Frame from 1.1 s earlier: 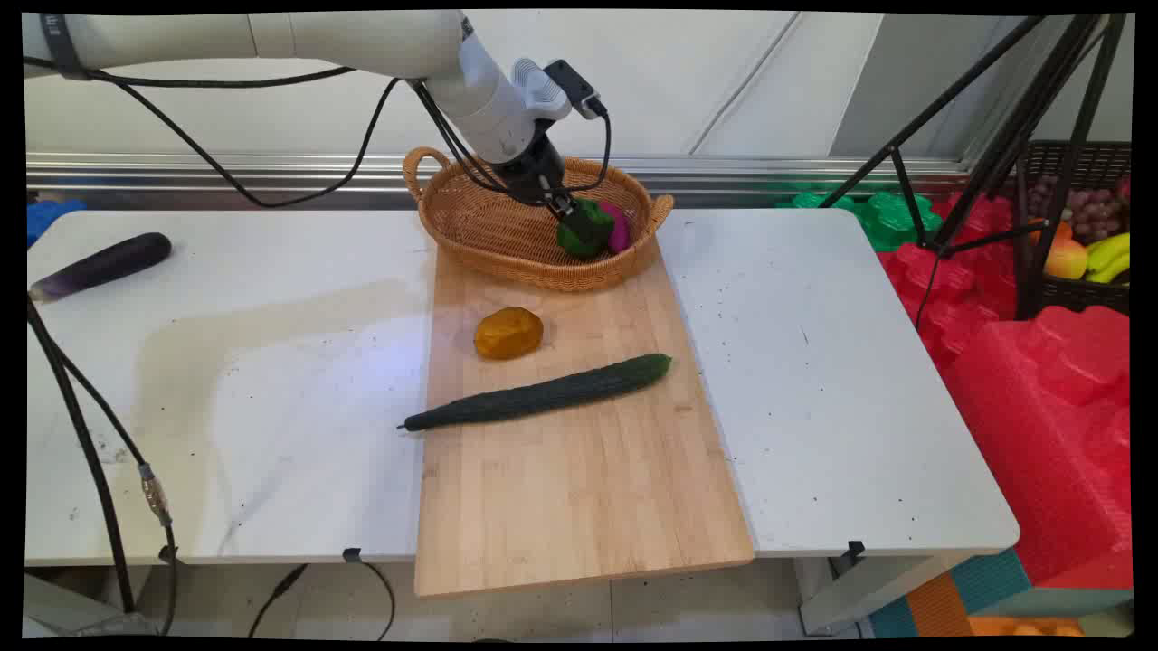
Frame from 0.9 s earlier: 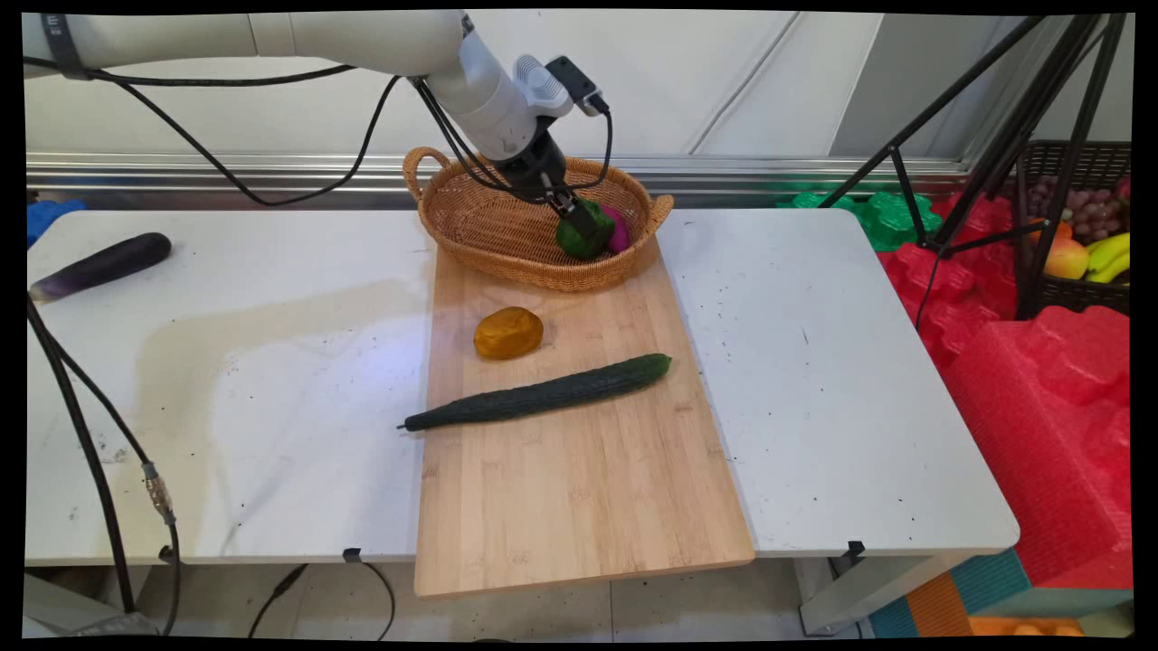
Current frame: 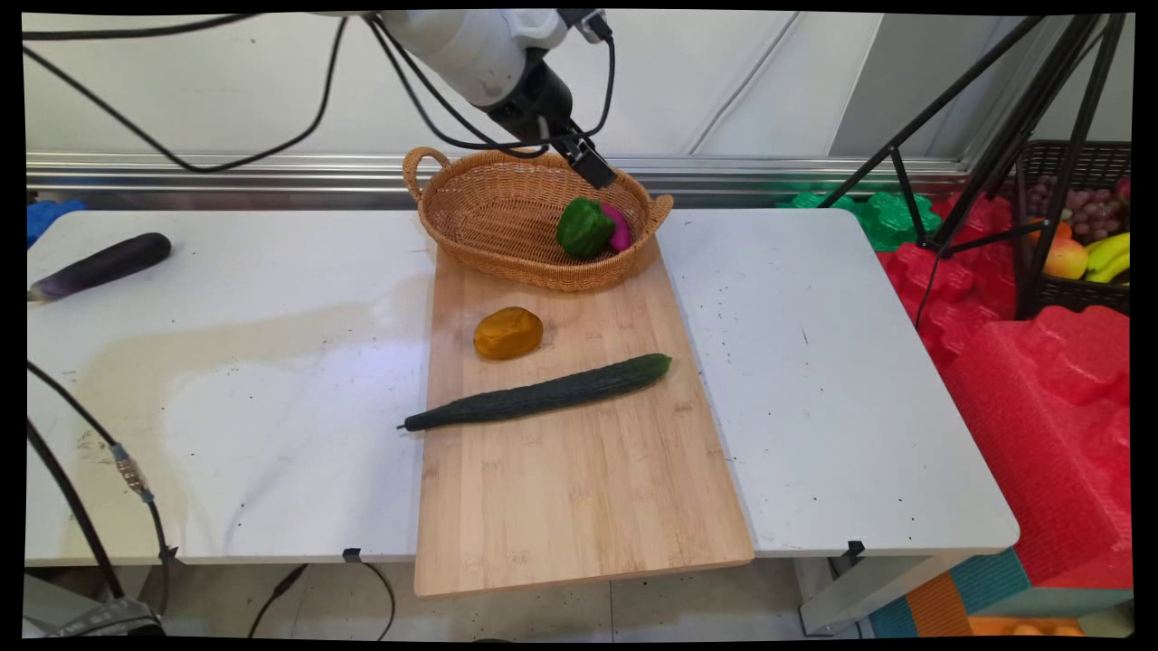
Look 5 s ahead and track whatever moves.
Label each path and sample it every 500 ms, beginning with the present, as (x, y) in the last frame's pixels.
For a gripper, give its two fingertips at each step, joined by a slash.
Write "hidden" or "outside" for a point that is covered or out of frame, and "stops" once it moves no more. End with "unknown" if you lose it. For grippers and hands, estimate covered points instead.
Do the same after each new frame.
long green cucumber: (539, 394) (539, 394) (539, 394) (539, 394) (539, 394) (539, 394) (541, 395) (547, 363) (550, 270) (554, 163) (553, 110)
robot gripper: (606, 183)/(586, 159) (571, 234)/(557, 201) (537, 306)/(548, 293) (541, 363)/(545, 347) (549, 406)/(542, 373) (557, 431)/(542, 383) (556, 423)/(545, 387) (557, 381)/(550, 355) (557, 286)/(550, 263) (560, 178)/(552, 156) (562, 126)/(553, 104)

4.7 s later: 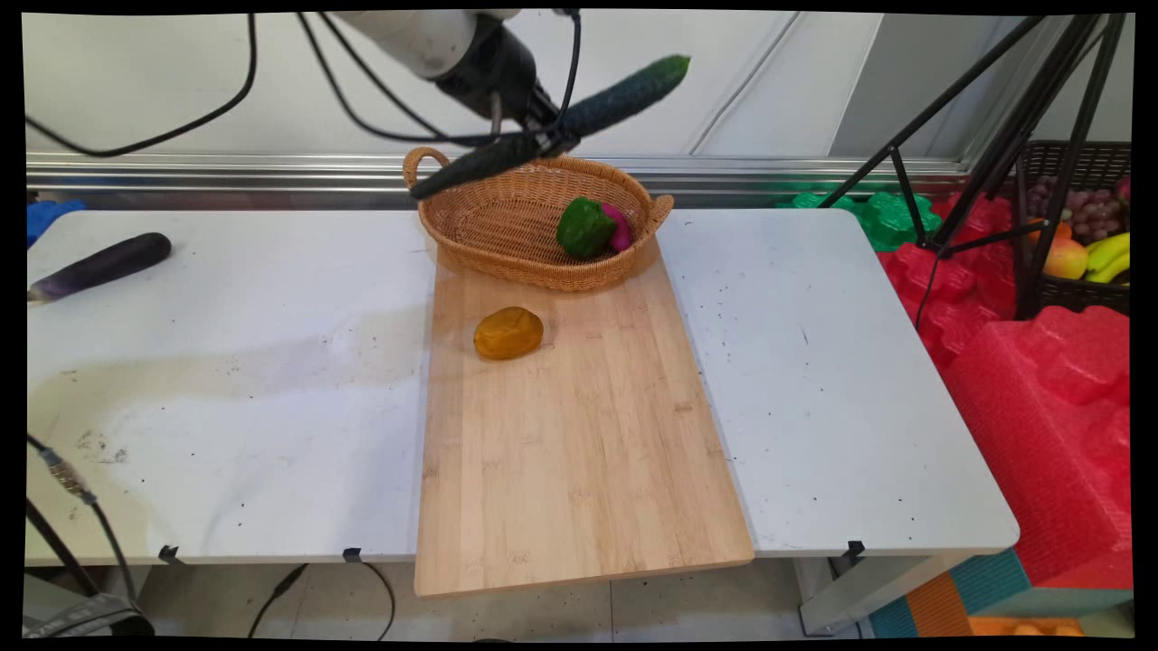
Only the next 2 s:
long green cucumber: (555, 130) (552, 100) (546, 122) (538, 148) (532, 168)
robot gripper: (563, 146)/(554, 125) (561, 116)/(552, 94) (554, 136)/(546, 115) (546, 160)/(539, 140) (541, 179)/(534, 159)

